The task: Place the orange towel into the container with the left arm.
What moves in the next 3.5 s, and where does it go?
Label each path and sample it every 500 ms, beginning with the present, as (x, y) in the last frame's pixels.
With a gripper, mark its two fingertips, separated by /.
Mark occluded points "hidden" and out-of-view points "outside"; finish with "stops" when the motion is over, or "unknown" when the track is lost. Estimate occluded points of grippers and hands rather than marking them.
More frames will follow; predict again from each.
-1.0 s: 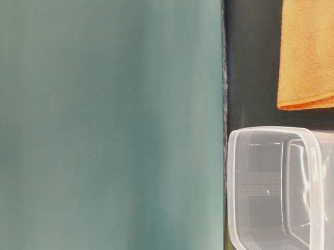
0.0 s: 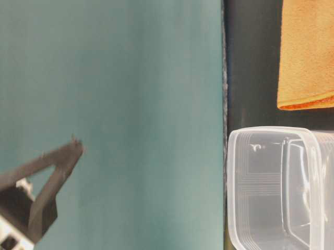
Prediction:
orange towel: (308, 53) (308, 53) (308, 53) (308, 53) (313, 54) (288, 87) (247, 137) (206, 186)
black robot gripper: (82, 145)/(76, 143) (146, 66)/(140, 81) (272, 24)/(265, 32) (330, 32)/(328, 16) (333, 37)/(333, 25) (298, 74)/(297, 70) (243, 133)/(241, 132) (188, 192)/(185, 194)

